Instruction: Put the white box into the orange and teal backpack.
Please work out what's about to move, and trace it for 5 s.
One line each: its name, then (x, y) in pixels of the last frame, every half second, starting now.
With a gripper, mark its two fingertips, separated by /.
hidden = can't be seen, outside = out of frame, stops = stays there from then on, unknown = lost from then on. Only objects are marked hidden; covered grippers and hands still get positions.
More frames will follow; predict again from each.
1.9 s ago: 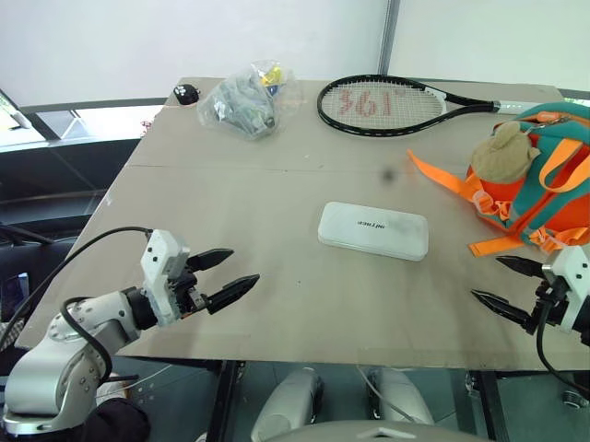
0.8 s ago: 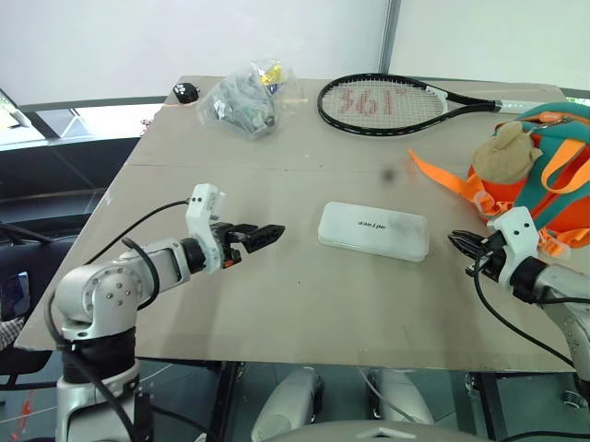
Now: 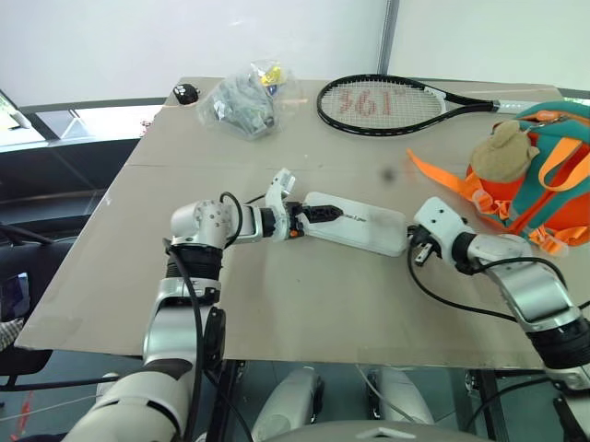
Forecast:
white box: (354, 224) (347, 223) (336, 202) (333, 212) (332, 225) (328, 237) (337, 235) (348, 230) (348, 222) (346, 192) (346, 184)
beige plush keychain: (503, 154) (503, 154) (503, 154) (503, 154) (503, 154) (503, 154) (503, 154) (503, 154) (503, 154) (517, 147) (507, 148)
left gripper: (344, 213)/(327, 222) (338, 221)/(323, 229) (326, 206)/(313, 218) (325, 216)/(313, 226) (327, 226)/(314, 235) (316, 232)/(303, 242) (307, 231)/(295, 242) (310, 227)/(299, 238) (309, 220)/(298, 232) (307, 196)/(296, 209) (308, 189)/(296, 202)
right gripper: (406, 232)/(409, 227) (402, 234)/(407, 227) (416, 219)/(425, 211) (420, 236)/(443, 219) (416, 252)/(447, 226) (396, 249)/(424, 221) (400, 246)/(428, 218) (418, 243)/(450, 218) (445, 235)/(479, 214) (494, 199)/(509, 197) (541, 210)/(556, 205)

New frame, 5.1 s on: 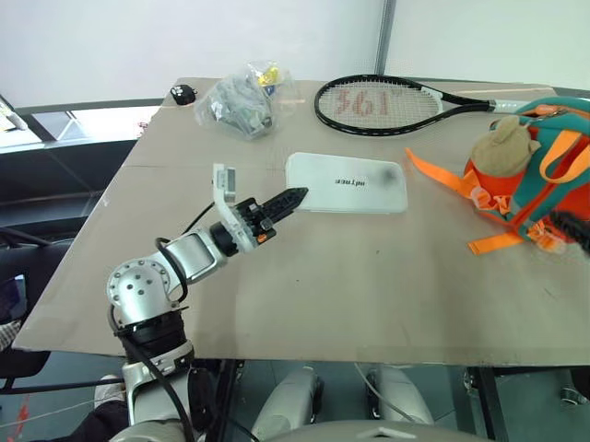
white box: (347, 183) (336, 174) (309, 143) (279, 102) (293, 111) (277, 109) (289, 120) hidden hidden hidden hidden
orange and teal backpack: (538, 173) (539, 167) (513, 157) (419, 170) (423, 180) (420, 176) (419, 177) (423, 183) (410, 179) stops
beige plush keychain: (503, 148) (503, 129) (449, 109) (392, 168) (436, 188) (424, 182) (398, 181) (361, 177) (328, 153) (332, 134) (333, 125)
left gripper: (309, 189)/(297, 202) (300, 180)/(289, 194) (277, 155)/(269, 170) (236, 120)/(230, 135) (235, 131)/(224, 138) (208, 127)/(197, 134) (282, 153)/(267, 142) (406, 185)/(392, 177) (367, 171)/(348, 161) (345, 162)/(318, 147) (355, 148)/(321, 124)
right gripper: (549, 215)/(567, 208) (513, 157)/(524, 165) (444, 121)/(455, 134) (421, 168)/(429, 175) (433, 168)/(440, 175) (430, 168)/(436, 175) (419, 180)/(426, 187) (400, 199)/(408, 203) (395, 191)/(404, 196) (378, 186)/(387, 192) (382, 195)/(391, 200)

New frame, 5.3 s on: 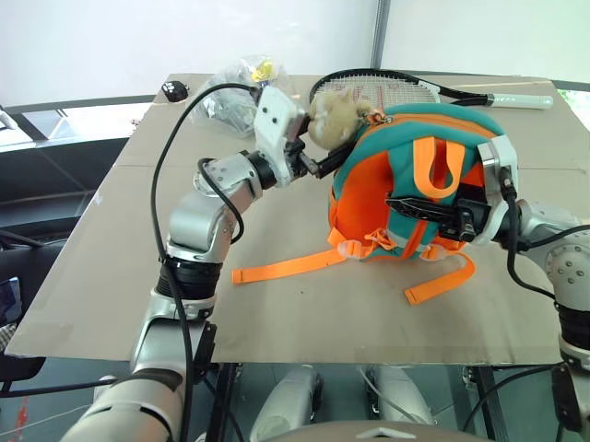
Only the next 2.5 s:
orange and teal backpack: (414, 181) (415, 184) (414, 178) (412, 169) (410, 161) (424, 178)
beige plush keychain: (334, 119) (341, 122) (333, 145) (321, 174) (309, 204) (318, 218)
left gripper: (360, 139)/(323, 110) (362, 149)/(329, 105) (348, 166)/(322, 131) (329, 189)/(312, 168) (311, 211)/(302, 204) (302, 219)/(281, 204)
right gripper: (384, 201)/(394, 205) (388, 204)/(397, 208) (400, 180)/(407, 187) (416, 149)/(418, 159) (431, 118)/(430, 131) (433, 195)/(458, 180)

